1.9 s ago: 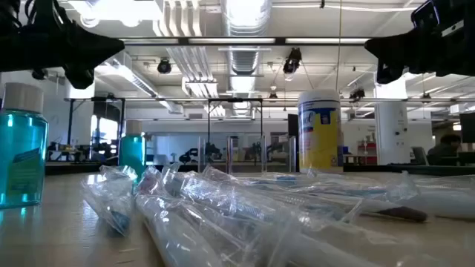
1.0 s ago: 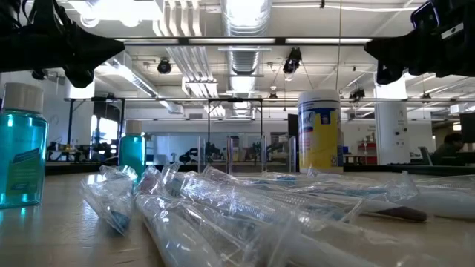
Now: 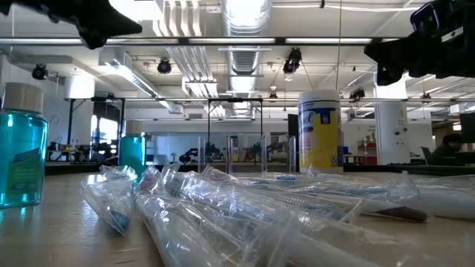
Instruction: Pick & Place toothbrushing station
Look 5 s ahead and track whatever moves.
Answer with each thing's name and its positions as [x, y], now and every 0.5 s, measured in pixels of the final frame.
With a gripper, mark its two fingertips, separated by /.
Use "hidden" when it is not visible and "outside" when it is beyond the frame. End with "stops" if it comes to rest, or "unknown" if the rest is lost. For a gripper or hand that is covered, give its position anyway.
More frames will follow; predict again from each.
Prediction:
robot's left gripper: [147, 39]/[147, 39] [146, 71]/[148, 69] [147, 94]/[147, 92] [147, 110]/[143, 110] [140, 120]/[136, 119] [141, 121]/[136, 119] [139, 134]/[133, 133] [144, 132]/[139, 133] stops
robot's right gripper: [364, 50]/[364, 51] [364, 53]/[364, 54] [364, 53]/[364, 54] [364, 54]/[364, 54] [364, 55]/[364, 55] [364, 55]/[364, 55] [364, 55]/[364, 55] [364, 55]/[364, 55] [364, 55]/[364, 55] [364, 57]/[364, 57] [361, 60]/[361, 61]

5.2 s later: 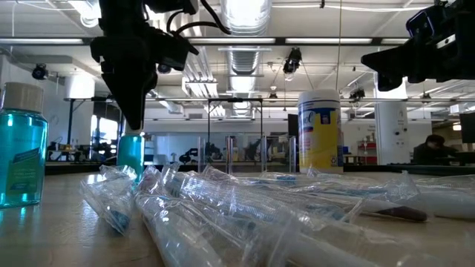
blue mouthwash bottle: [131, 154] [127, 154] [122, 154] [122, 154] [148, 129] [212, 93] [241, 101] [240, 129] [238, 143] [236, 149] [235, 154]
robot's left gripper: [143, 133]/[141, 133] [136, 136]/[135, 136] [131, 144]/[130, 145] [131, 144]/[130, 145] [153, 121]/[151, 121] [219, 64]/[218, 62] [244, 95]/[240, 96] [246, 116]/[242, 118] [242, 143]/[237, 145] [244, 142]/[237, 145] [242, 125]/[235, 129]

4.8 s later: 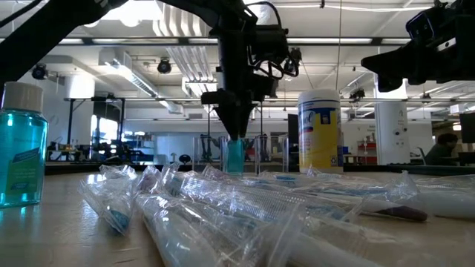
robot's left gripper: [244, 136]/[237, 140] [234, 95]/[228, 98] [161, 22]/[160, 13] [88, 56]/[78, 47] [48, 81]/[49, 66] outside [41, 39]/[43, 37] [39, 51]/[64, 35] outside/[12, 68] [8, 100]/[43, 88] [3, 121]/[37, 111]

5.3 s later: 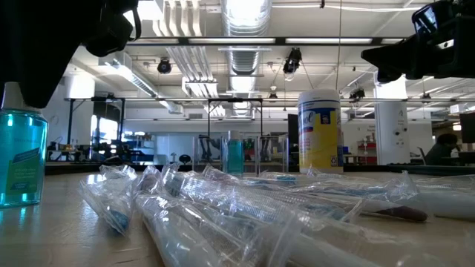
blue mouthwash bottle: [21, 147] [20, 146] [38, 137] [126, 94] [200, 72] [231, 86] [234, 103] [237, 104] [237, 99] [234, 122] [233, 143]
robot's left gripper: [2, 122]/[35, 113] [11, 124]/[28, 119] [20, 111]/[28, 105] [110, 62]/[110, 57] [208, 54]/[206, 53] [225, 75]/[223, 76] [235, 95]/[231, 97] [239, 90]/[234, 92] [233, 84]/[229, 85] [235, 108]/[230, 109] [236, 133]/[231, 134]
robot's right gripper: [361, 55]/[361, 55] [361, 55]/[361, 55] [361, 55]/[361, 55] [361, 52]/[361, 52] [362, 61]/[361, 61] [363, 58]/[363, 58] [368, 25]/[368, 25] [369, 20]/[369, 21] [369, 21]/[369, 22] [368, 25]/[368, 25] [368, 26]/[368, 26]

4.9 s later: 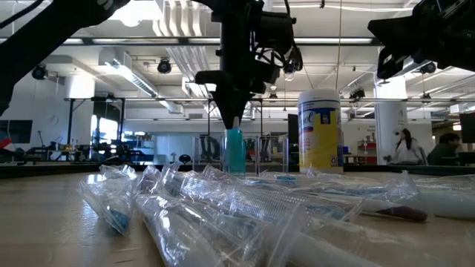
blue mouthwash bottle: [233, 142] [234, 148] [236, 149] [236, 150] stops
robot's left gripper: [236, 128]/[231, 130] [236, 138]/[231, 139] [238, 138]/[234, 140] [239, 138]/[233, 140] [238, 138]/[233, 140] [239, 138]/[232, 140] [238, 133]/[230, 136] [234, 107]/[228, 110] [211, 60]/[211, 60] [180, 118]/[180, 118] [187, 147]/[187, 147]
robot's right gripper: [368, 25]/[368, 26] [368, 25]/[368, 26] [368, 23]/[368, 23] [369, 22]/[368, 22] [369, 21]/[369, 21] [370, 17]/[370, 17] [370, 16]/[370, 16] [371, 15]/[370, 15] [371, 18]/[371, 19] [360, 48]/[360, 48] [343, 85]/[342, 85]

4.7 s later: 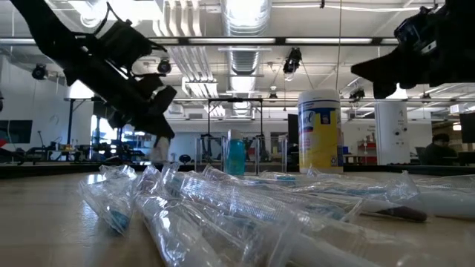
robot's left gripper: [177, 134]/[177, 134] [188, 152]/[188, 152] [188, 155]/[188, 155] [188, 155]/[189, 155] [191, 155]/[191, 155] [190, 153]/[190, 153] [181, 112]/[181, 112] [149, 73]/[149, 73] [121, 96]/[121, 96] [127, 81]/[127, 81] [125, 85]/[125, 85]
robot's right gripper: [350, 71]/[350, 71] [337, 99]/[337, 99] [300, 127]/[300, 127] [278, 148]/[278, 148] [283, 145]/[283, 145] [282, 139]/[282, 139] [318, 71]/[318, 71] [347, 47]/[347, 47] [399, 3]/[398, 3] outside outside

